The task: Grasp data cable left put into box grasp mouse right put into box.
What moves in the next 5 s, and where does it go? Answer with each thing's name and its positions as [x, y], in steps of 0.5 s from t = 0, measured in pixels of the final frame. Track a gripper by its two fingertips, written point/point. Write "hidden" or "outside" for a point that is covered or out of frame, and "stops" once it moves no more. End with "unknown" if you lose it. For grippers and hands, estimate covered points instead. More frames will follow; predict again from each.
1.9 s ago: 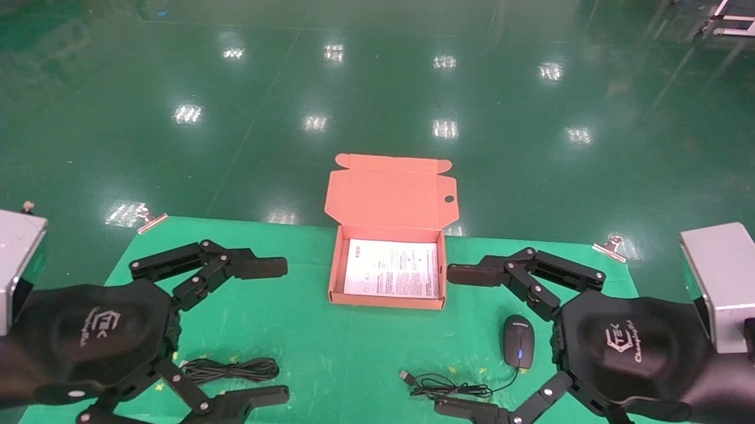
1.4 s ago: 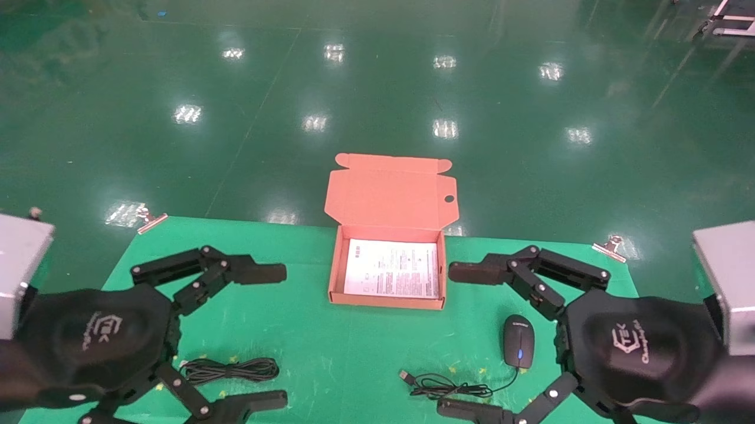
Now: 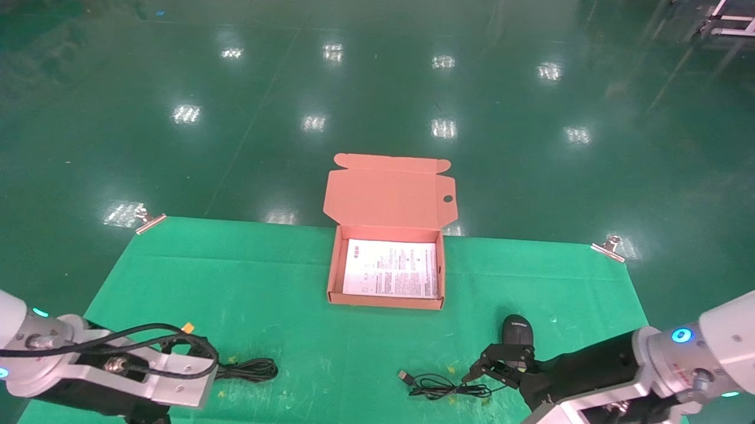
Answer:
coiled black data cable: [230, 370] [230, 370] [230, 370] [230, 370] [230, 370] [230, 370] [230, 370] [232, 371] [232, 359] [232, 294] [231, 229]
black wired mouse: [510, 350] [510, 350] [510, 350] [510, 350] [510, 350] [510, 350] [510, 350] [510, 351] [506, 338] [489, 268] [472, 198]
robot's left gripper: outside/[220, 381] outside/[220, 369] [216, 417]/[222, 366] [223, 411]/[226, 363] [220, 410]/[222, 364] [219, 409]/[220, 365] [222, 404]/[222, 370] [224, 394]/[224, 380] [224, 390]/[224, 383] [204, 371]/[204, 364] [203, 267]/[202, 261]
robot's right gripper: outside/[475, 389] [510, 415]/[480, 366] [501, 411]/[478, 363] outside/[467, 377] outside/[463, 383] outside/[461, 382] [474, 423]/[462, 388] [469, 413]/[464, 397] [467, 408]/[465, 403] [492, 348]/[491, 344] [502, 198]/[503, 195]

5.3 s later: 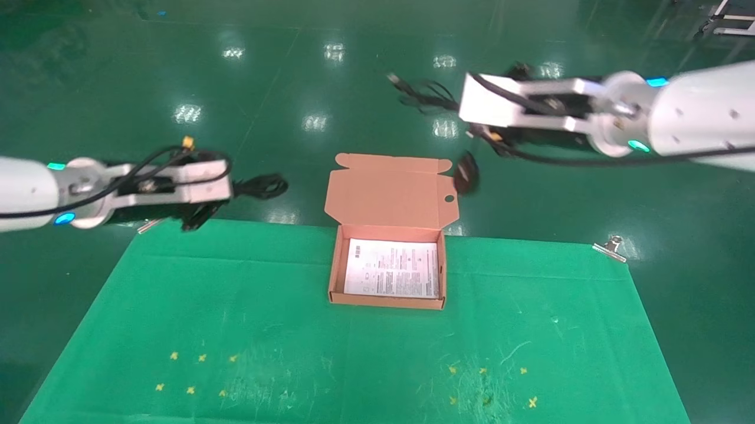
coiled black data cable: [231, 190] [256, 136] [256, 124] [245, 165] [236, 178] [232, 183] [232, 183] [232, 183] [232, 183] [284, 206] [352, 233]
black wired mouse: [461, 155] [389, 125] [379, 118] [386, 180] [372, 213] [357, 236] [363, 262] [370, 274] [370, 274] [376, 277] [376, 277]
robot's left gripper: [224, 207]/[223, 201] [247, 146]/[246, 140] [246, 145]/[245, 139] [233, 185]/[232, 180] [226, 195]/[224, 189] [225, 195]/[224, 189] [225, 195]/[224, 189] [225, 195]/[224, 189] [229, 197]/[228, 191] [279, 215]/[278, 210] [344, 243]/[344, 238]
robot's right gripper: [459, 127]/[460, 123] [385, 63]/[386, 58] [372, 72]/[372, 67] [375, 135]/[376, 132] [358, 176]/[359, 172] [342, 203]/[342, 200] [364, 235]/[365, 232] [385, 253]/[386, 250] [388, 259]/[388, 256] [409, 256]/[412, 245] [468, 240]/[478, 211]

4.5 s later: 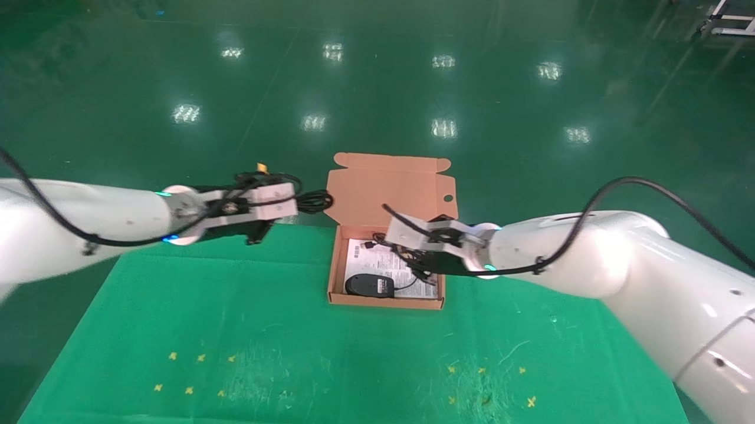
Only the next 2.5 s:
coiled black data cable: [284, 206] [352, 233] [388, 259] stops
robot's left gripper: [279, 215]/[278, 210] [344, 243]/[344, 238] [371, 264]/[372, 259] [371, 272]/[371, 266] [363, 253]/[363, 238] [348, 216]/[342, 183]
robot's right gripper: [409, 256]/[412, 245] [468, 240]/[478, 211] [499, 233]/[516, 193] [504, 232]/[522, 189] [506, 211]/[526, 167] [517, 184]/[538, 136]

